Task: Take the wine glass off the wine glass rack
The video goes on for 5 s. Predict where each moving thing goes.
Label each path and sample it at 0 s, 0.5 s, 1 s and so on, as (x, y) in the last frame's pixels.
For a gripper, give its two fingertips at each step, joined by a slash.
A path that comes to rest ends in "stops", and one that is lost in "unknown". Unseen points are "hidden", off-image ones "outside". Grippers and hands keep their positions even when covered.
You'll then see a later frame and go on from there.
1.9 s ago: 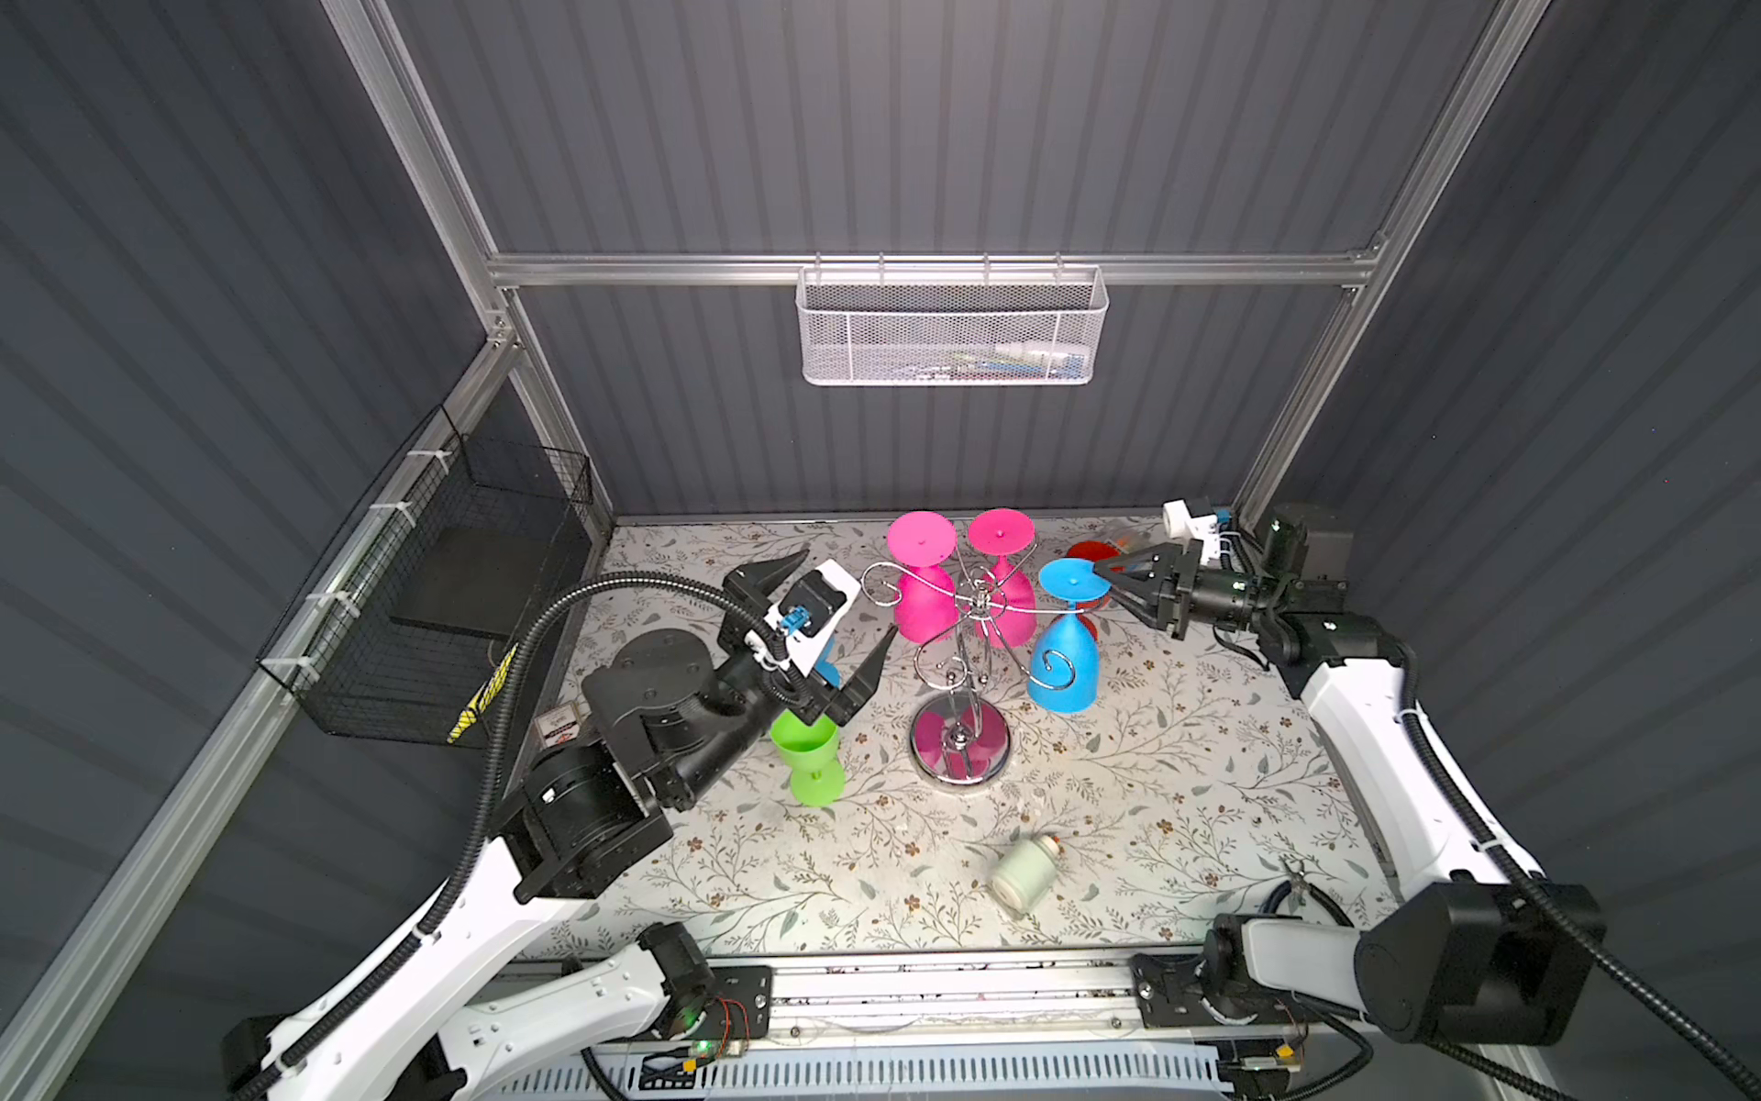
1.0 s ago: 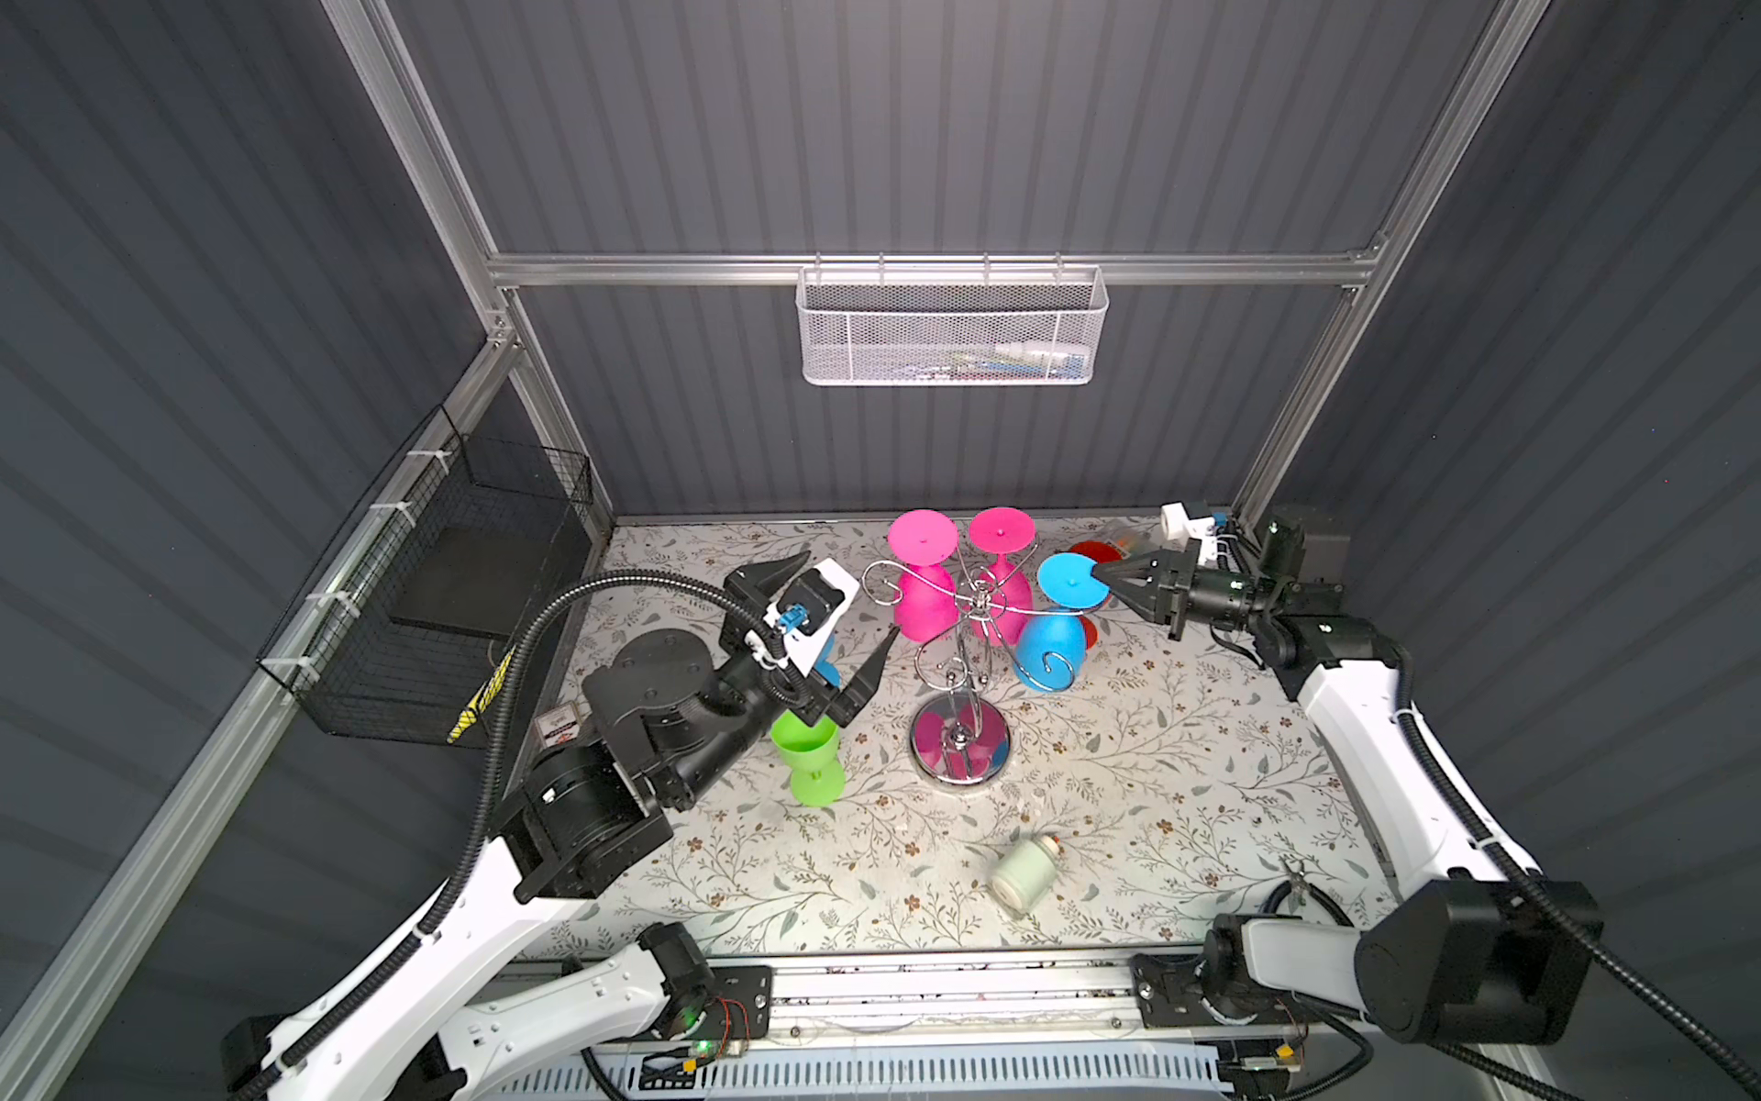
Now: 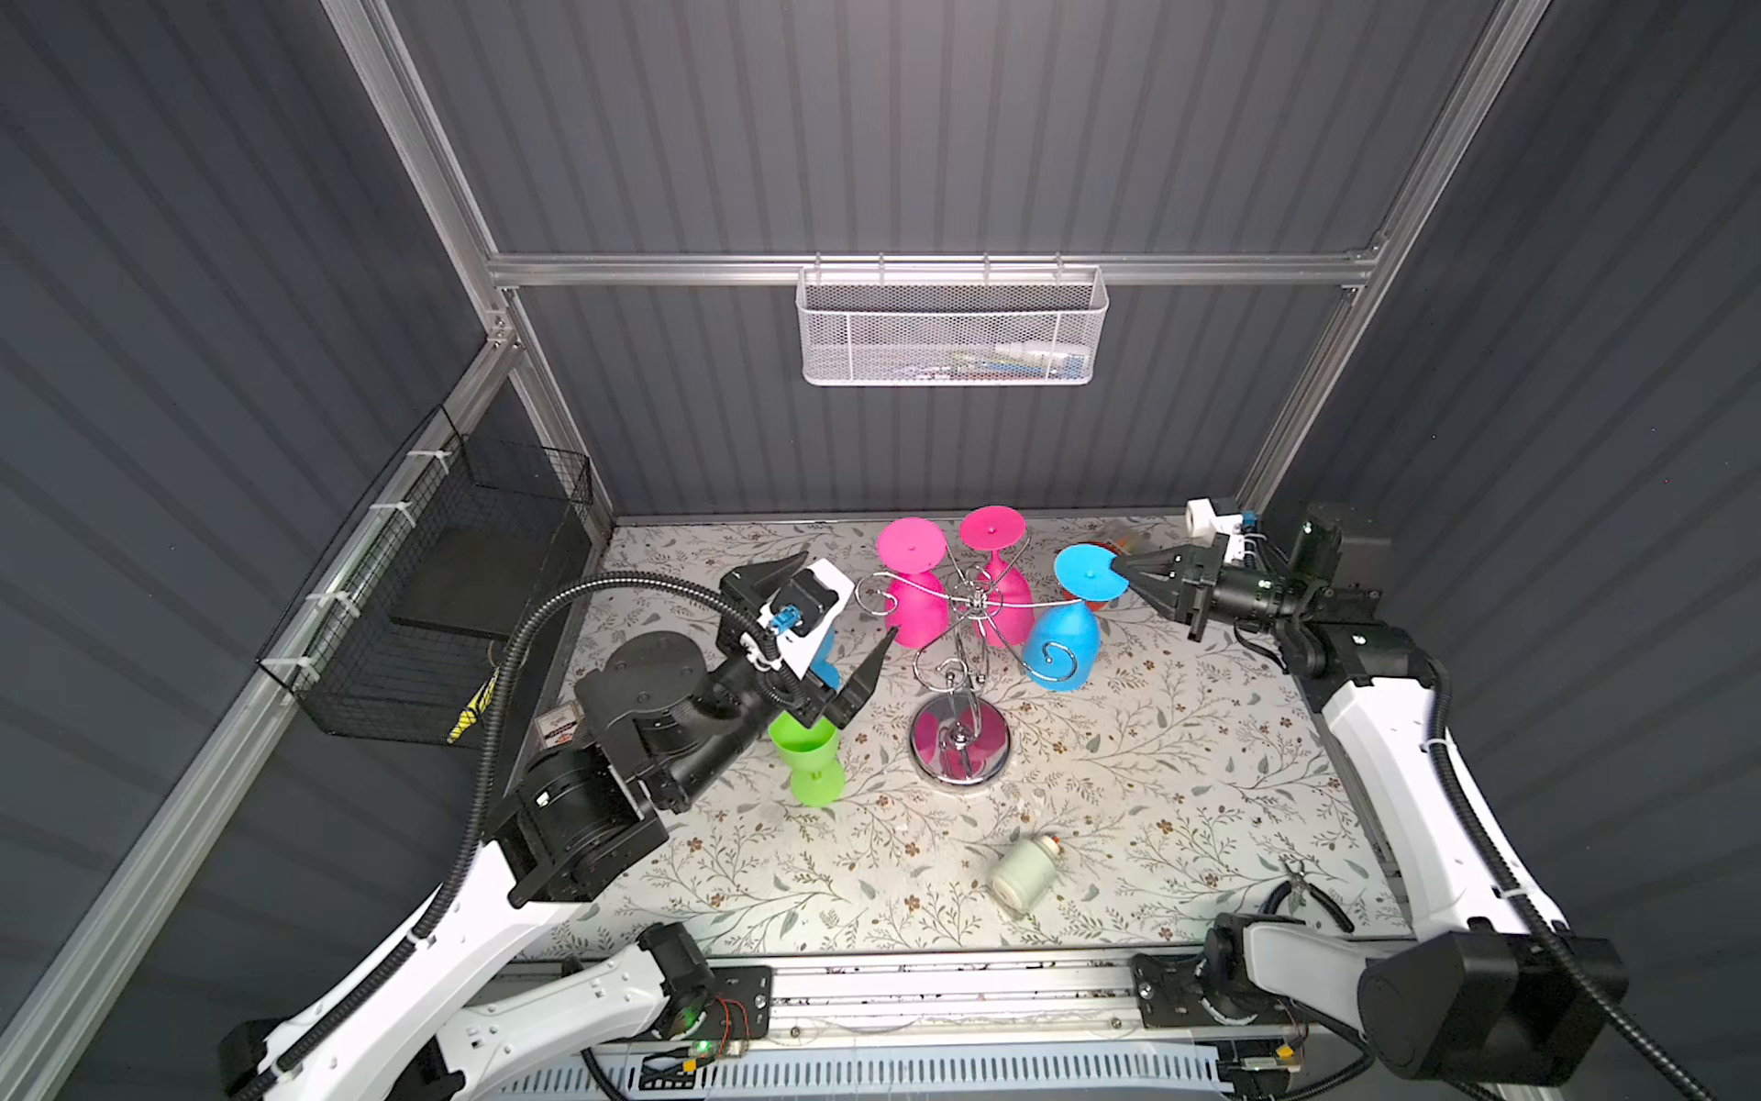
blue wine glass: (1070, 628) (1063, 626) (1056, 624) (1045, 616) (1041, 612) (1052, 609) (1103, 572) (1154, 536) (1181, 511) (1141, 518) (1100, 524)
robot's left gripper: (811, 559)/(893, 631) (811, 559)/(892, 631) (802, 560)/(885, 632) (801, 565)/(884, 637) (800, 568)/(883, 639) (801, 569)/(884, 639) (805, 569)/(887, 639) (841, 549)/(926, 609) (907, 535)/(983, 556) (981, 543)/(1041, 549) (1033, 566)/(1073, 566)
robot's right gripper: (1113, 565)/(1113, 568) (1110, 570)/(1110, 572) (1095, 562)/(1095, 564) (1083, 550)/(1083, 552) (1072, 540)/(1072, 543) (1085, 541)/(1085, 543) (1119, 529)/(1119, 532) (1193, 501)/(1193, 504) (1245, 492)/(1246, 492) (1180, 578)/(1181, 574) (1126, 643)/(1127, 638)

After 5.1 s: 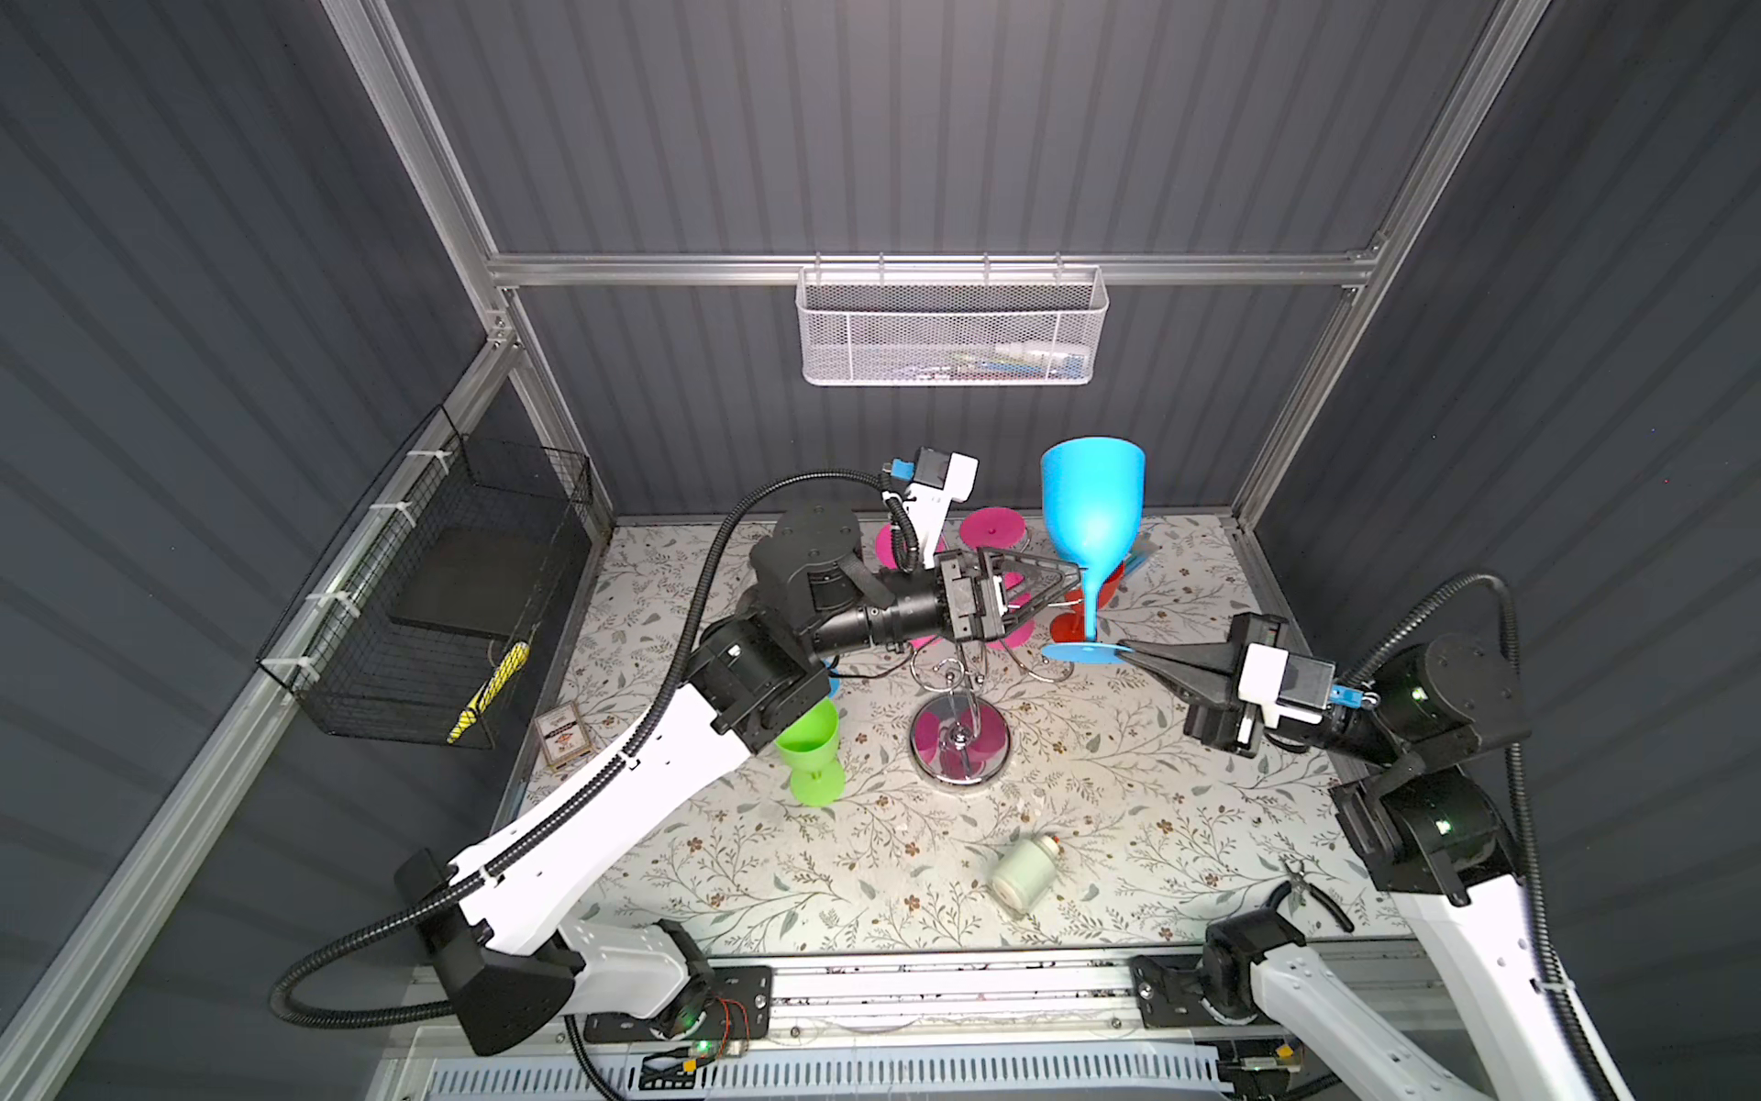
blue wine glass: (1092, 526) (1074, 529) (1076, 525) (1074, 515) (1054, 497) (958, 461) (943, 494) (964, 528) (975, 543) stops
robot's left gripper: (1041, 573)/(1075, 573) (1068, 596)/(1082, 596) (1074, 599)/(1079, 599) (1079, 599)/(1082, 599) (1053, 573)/(1057, 574) (905, 516)/(913, 523) (874, 530)/(880, 539) (892, 544)/(896, 553) (904, 550)/(906, 559) (905, 552)/(907, 561) (899, 526)/(915, 584)
robot's right gripper: (1118, 647)/(1119, 643) (1090, 653)/(1091, 649) (1086, 653)/(1087, 649) (1086, 651)/(1087, 646) (1081, 710)/(1126, 596) (1155, 534)/(1221, 480) (1088, 517)/(1106, 511) (1044, 536)/(1049, 537) (1037, 542)/(1040, 545) stops

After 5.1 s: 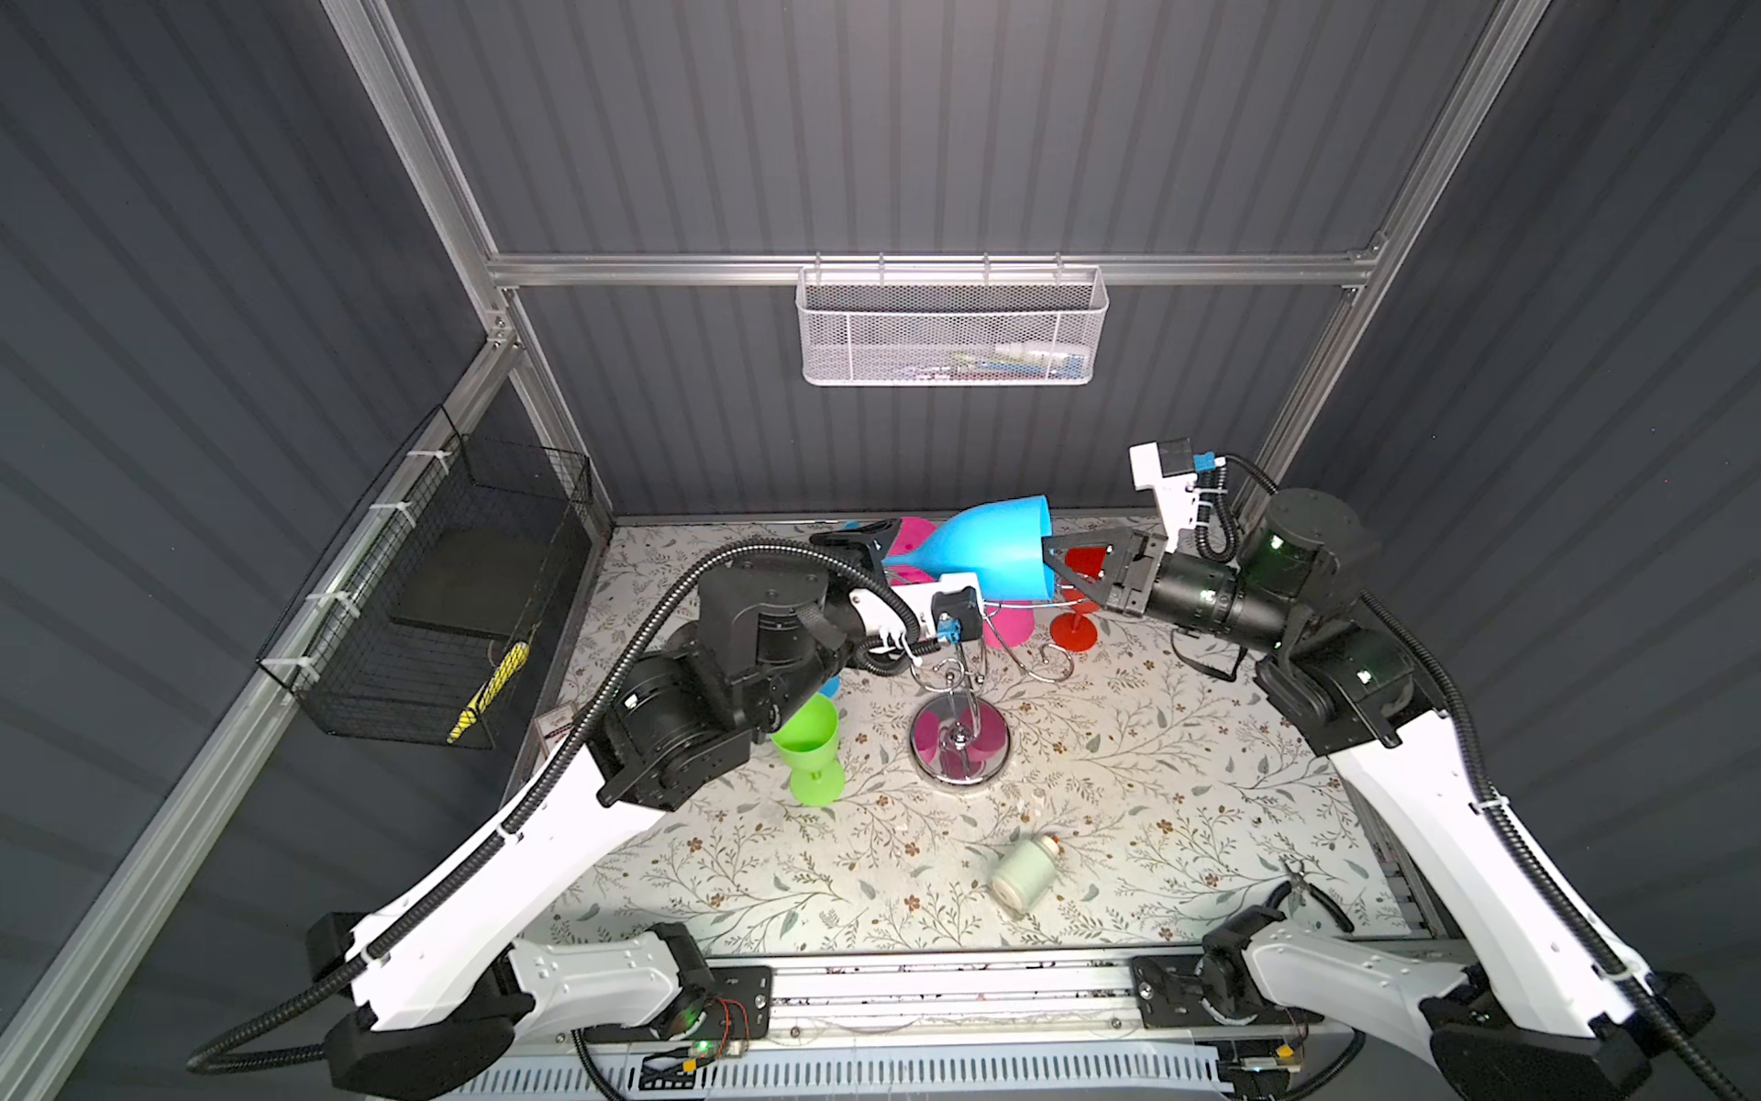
blue wine glass: (977, 548) (1010, 482) (1193, 493) (1205, 582) (1136, 662) (1119, 673) stops
robot's left gripper: (897, 523)/(914, 586) (863, 509)/(900, 591) (834, 507)/(884, 594) (840, 511)/(890, 601) (837, 518)/(891, 609) (837, 525)/(894, 615) (842, 525)/(898, 616) (847, 528)/(904, 619) (841, 520)/(908, 610) (778, 462)/(862, 514) (803, 493)/(857, 499)
robot's right gripper: (1037, 547)/(1037, 548) (1088, 482)/(1089, 483) (1322, 454)/(1326, 455) (1267, 598)/(1270, 598) (1177, 652)/(1180, 651) (1155, 652)/(1158, 652) (1148, 657)/(1150, 657) (1139, 659)/(1156, 659) (1133, 651)/(1170, 651) (1148, 624)/(1188, 627) (1152, 633)/(1194, 637)

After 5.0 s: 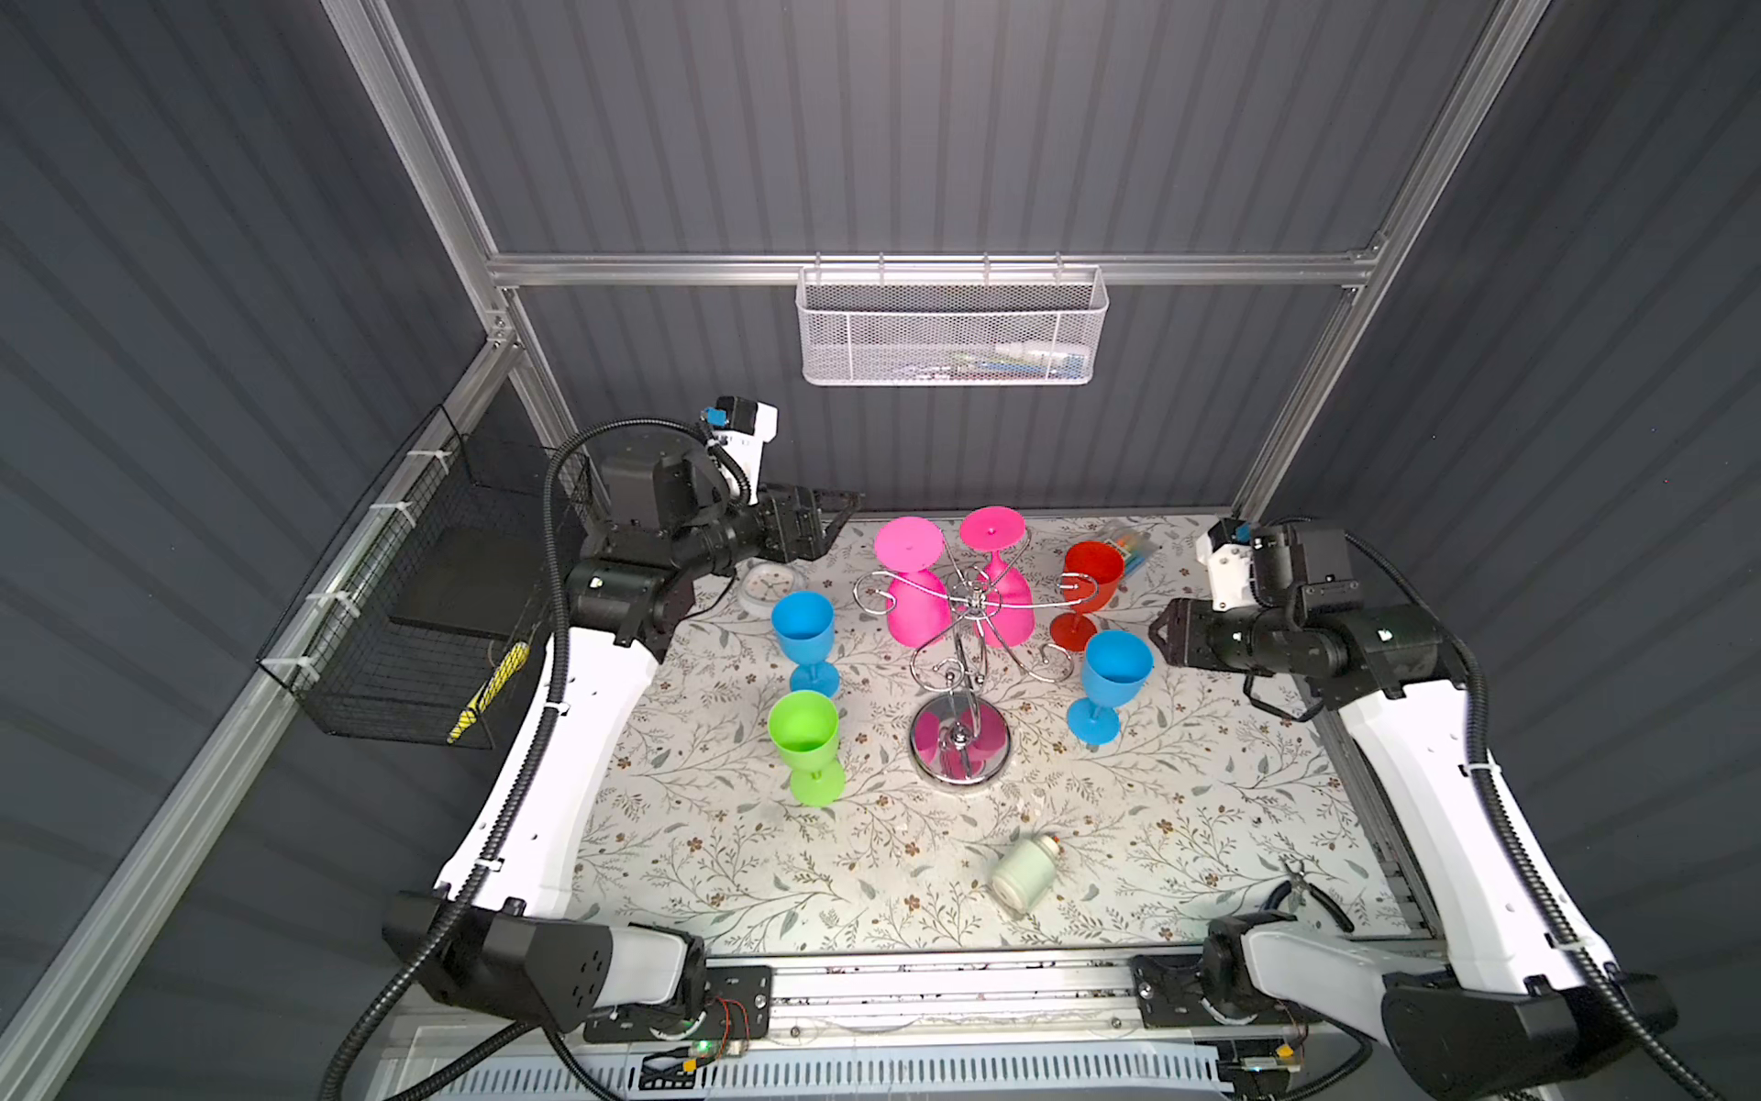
pink wine glass: (916, 589) (916, 589) (916, 589) (917, 589) (918, 585) (905, 566) (916, 549) (928, 542) (941, 556) (933, 559) (930, 586)
robot's left gripper: (803, 493)/(857, 500) (838, 526)/(872, 518) (861, 553)/(881, 542) (871, 553)/(883, 544) (877, 549)/(881, 544) (881, 535)/(881, 534) (880, 509)/(881, 508) (887, 499)/(887, 499) (914, 512)/(914, 511) (909, 517)/(909, 516) (905, 543)/(905, 542)

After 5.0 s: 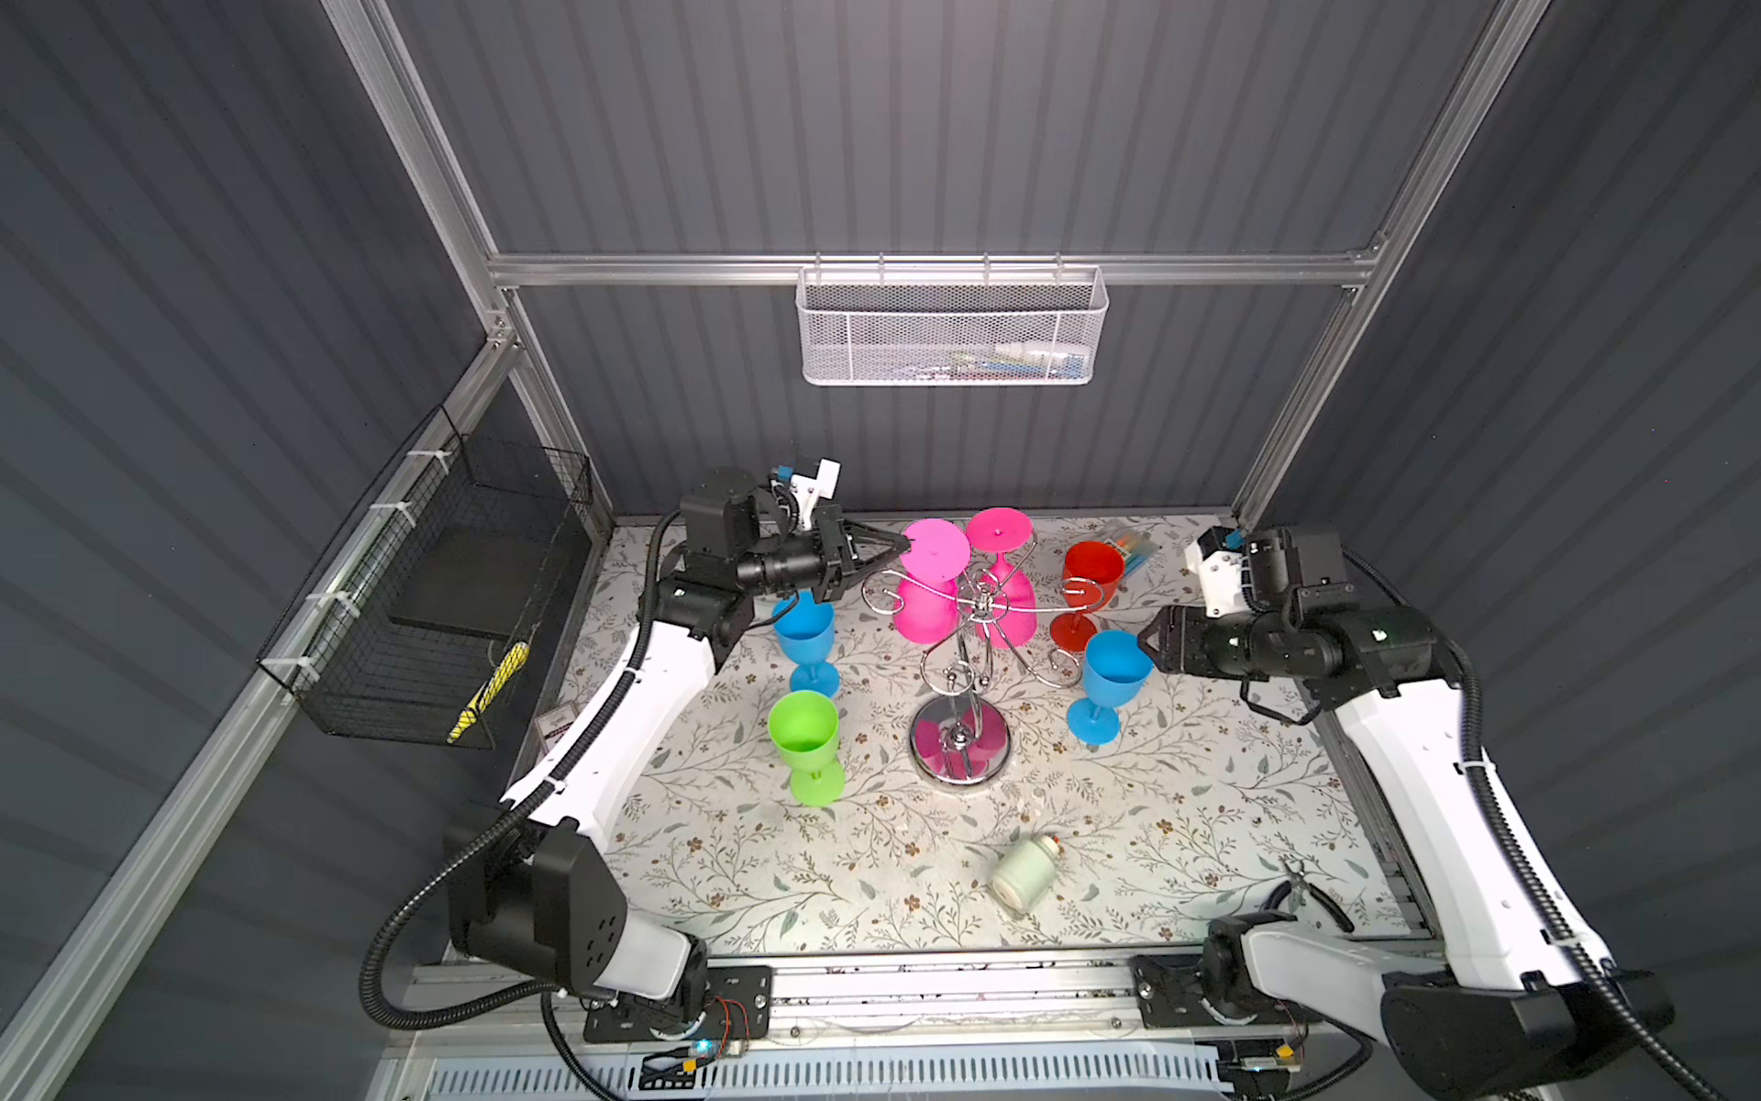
pink wine glass: (930, 586) (895, 540) (859, 494) (851, 452) (954, 440) (1055, 476) (1071, 489) (1088, 501) (1105, 501) (1123, 491) (1192, 497)
robot's left gripper: (905, 543)/(905, 542) (880, 533)/(880, 532) (835, 487)/(836, 486) (858, 456)/(859, 456) (963, 493)/(963, 494) (1054, 563)/(1055, 566) (1077, 583)/(1078, 585) (1085, 597)/(1085, 600) (1086, 606)/(1086, 608) (1050, 555)/(1082, 623) (994, 508)/(1050, 559)
robot's right gripper: (1140, 641)/(1183, 646) (1142, 642)/(1185, 647) (1145, 622)/(1188, 626) (1141, 506)/(1162, 511) (1104, 495)/(1104, 511) (1096, 527)/(1091, 543) (1096, 545)/(1090, 558) (1090, 552)/(1085, 565) (1083, 564)/(1083, 568) (1098, 561)/(1099, 563) (1163, 559)/(1170, 558)

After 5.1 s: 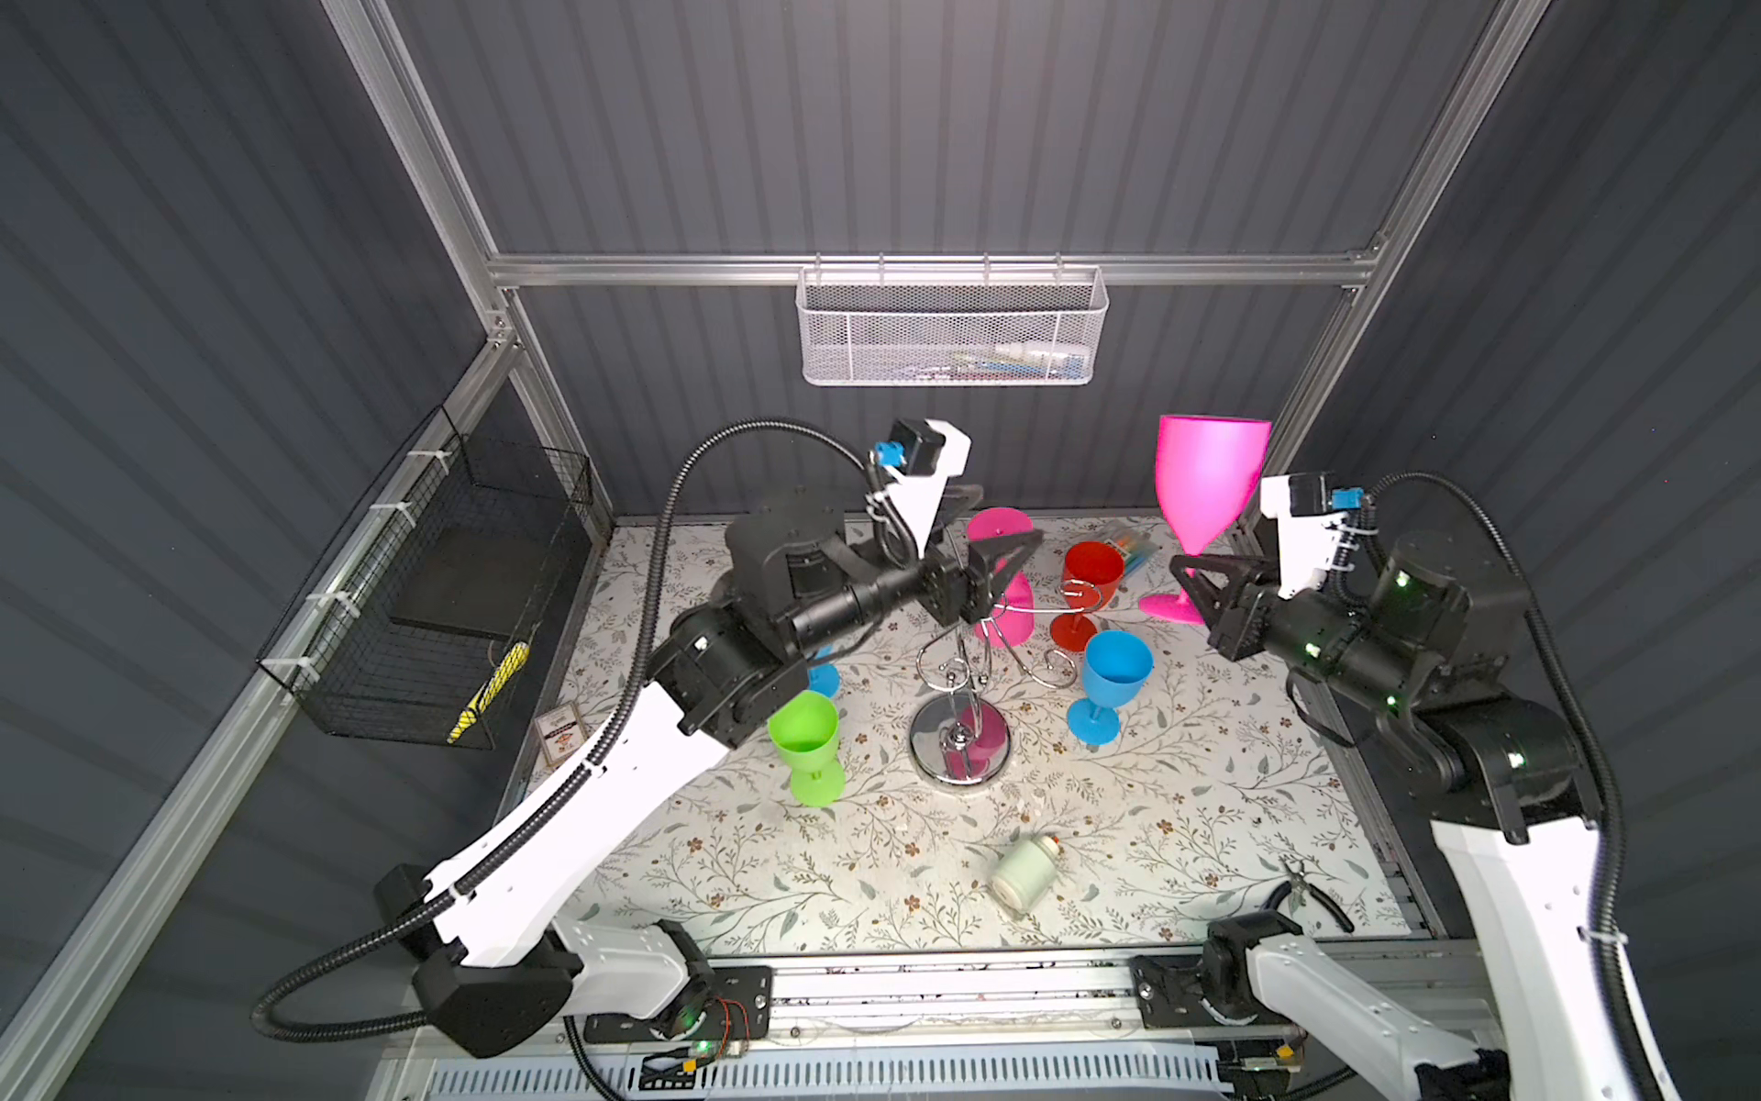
pink wine glass: (1202, 498) (1175, 545) (1118, 561) (1093, 568) (1085, 571) (1068, 564) (989, 497) (818, 474) (713, 531) (810, 634) (853, 713)
robot's left gripper: (979, 488)/(1034, 530) (1004, 494)/(1051, 514) (1014, 541)/(1054, 551) (1020, 547)/(1044, 553) (1030, 559)/(1032, 560) (1027, 556)/(1029, 557) (952, 491)/(954, 492) (721, 461)/(724, 462) (655, 524)/(658, 524) (769, 612)/(771, 613) (818, 701)/(820, 702)
robot's right gripper: (1176, 562)/(1184, 561) (1185, 603)/(1195, 597) (1155, 595)/(1163, 587) (1128, 596)/(1135, 587) (1129, 593)/(1136, 584) (1111, 615)/(1161, 553) (1138, 609)/(1226, 538) stops

